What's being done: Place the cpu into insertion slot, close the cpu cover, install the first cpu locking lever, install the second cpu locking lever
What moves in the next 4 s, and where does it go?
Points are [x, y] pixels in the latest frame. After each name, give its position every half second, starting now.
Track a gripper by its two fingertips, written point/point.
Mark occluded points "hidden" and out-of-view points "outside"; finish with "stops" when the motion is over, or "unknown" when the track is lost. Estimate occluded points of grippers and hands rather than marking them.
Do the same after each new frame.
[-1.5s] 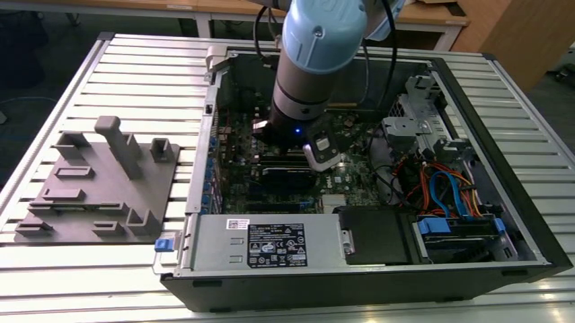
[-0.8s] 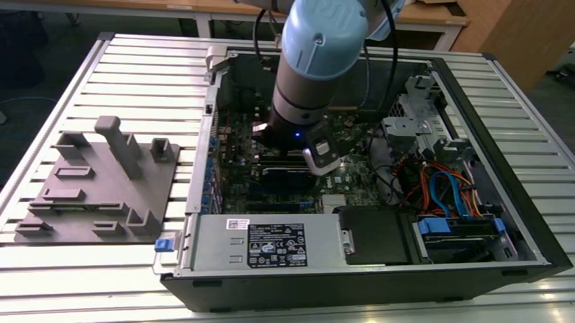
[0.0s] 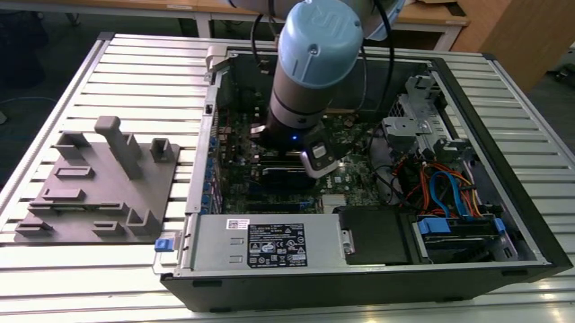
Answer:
gripper: [282, 158]/[282, 158] [281, 158]/[281, 158] [281, 157]/[281, 157] [281, 156]/[280, 156] [280, 156]/[280, 156] [278, 155]/[278, 155] [278, 154]/[278, 154] [278, 150]/[278, 150] [278, 147]/[278, 147]

